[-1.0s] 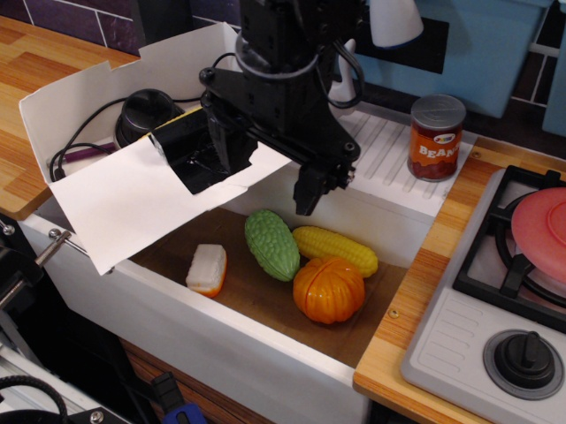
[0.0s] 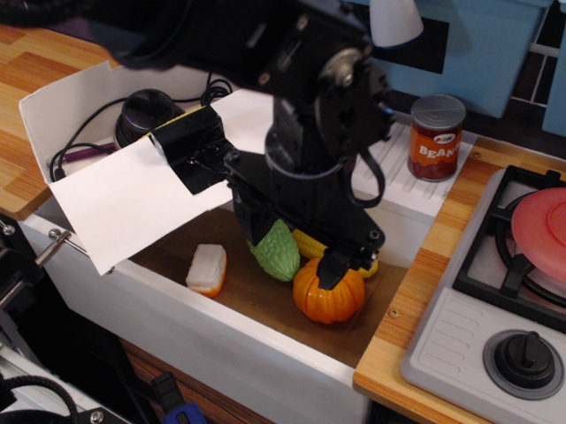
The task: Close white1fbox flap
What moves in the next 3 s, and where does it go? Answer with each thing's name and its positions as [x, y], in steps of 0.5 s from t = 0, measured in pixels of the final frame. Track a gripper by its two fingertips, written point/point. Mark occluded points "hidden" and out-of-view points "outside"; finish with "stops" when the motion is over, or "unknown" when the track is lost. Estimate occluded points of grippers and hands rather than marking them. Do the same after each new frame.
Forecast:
white cardboard box flap: [174, 174] [174, 173] [172, 164] [177, 123] [160, 90] [133, 71] [133, 90]
black robot gripper: [256, 242]/[326, 285] [253, 250]/[314, 295] [240, 229]/[287, 280] [215, 165]/[258, 222] [150, 104]/[186, 166] [105, 85]/[132, 139] [112, 74]/[135, 117]

